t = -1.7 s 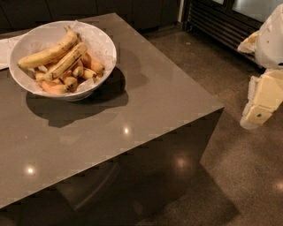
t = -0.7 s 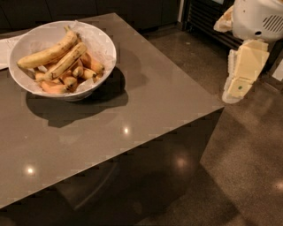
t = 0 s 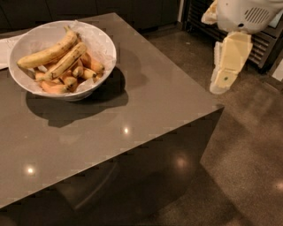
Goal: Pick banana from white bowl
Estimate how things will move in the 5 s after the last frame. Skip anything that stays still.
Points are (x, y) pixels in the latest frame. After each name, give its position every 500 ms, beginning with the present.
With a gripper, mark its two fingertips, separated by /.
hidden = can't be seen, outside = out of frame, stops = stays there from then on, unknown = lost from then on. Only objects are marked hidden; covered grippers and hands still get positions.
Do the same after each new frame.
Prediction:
robot gripper: (203, 20)/(217, 91) (180, 17)/(198, 81) (159, 13)/(181, 74) (139, 8)/(165, 67) (119, 4)/(149, 60) (110, 4)/(140, 58) (101, 4)/(131, 56) (93, 6)/(122, 53) (87, 10)/(114, 50) (81, 16)/(107, 52) (76, 23)/(100, 53)

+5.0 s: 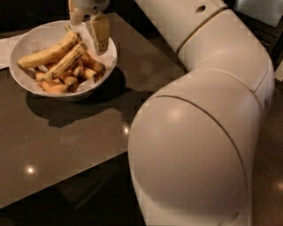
robot gripper: (76, 23)/(100, 53) (70, 28)/(97, 56) (67, 34)/(95, 60) (66, 39)/(94, 62) (65, 42)/(91, 64) (64, 45)/(90, 65) (66, 48)/(92, 68) (68, 52)/(95, 72) (69, 53)/(90, 70) (69, 53)/(84, 64) (70, 51)/(83, 61)

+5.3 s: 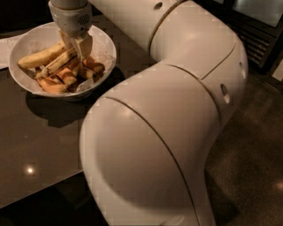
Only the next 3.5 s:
spotted yellow banana: (63, 59) (69, 55) (74, 51) (68, 50) (57, 43) (46, 43) (34, 42) (30, 56)
robot gripper: (70, 50)/(83, 60) (72, 47)/(84, 58) (76, 44)/(88, 56) (70, 42)/(82, 55) (59, 36)/(72, 50) (49, 35)/(62, 49) (38, 34)/(53, 49) (34, 47)/(49, 62)

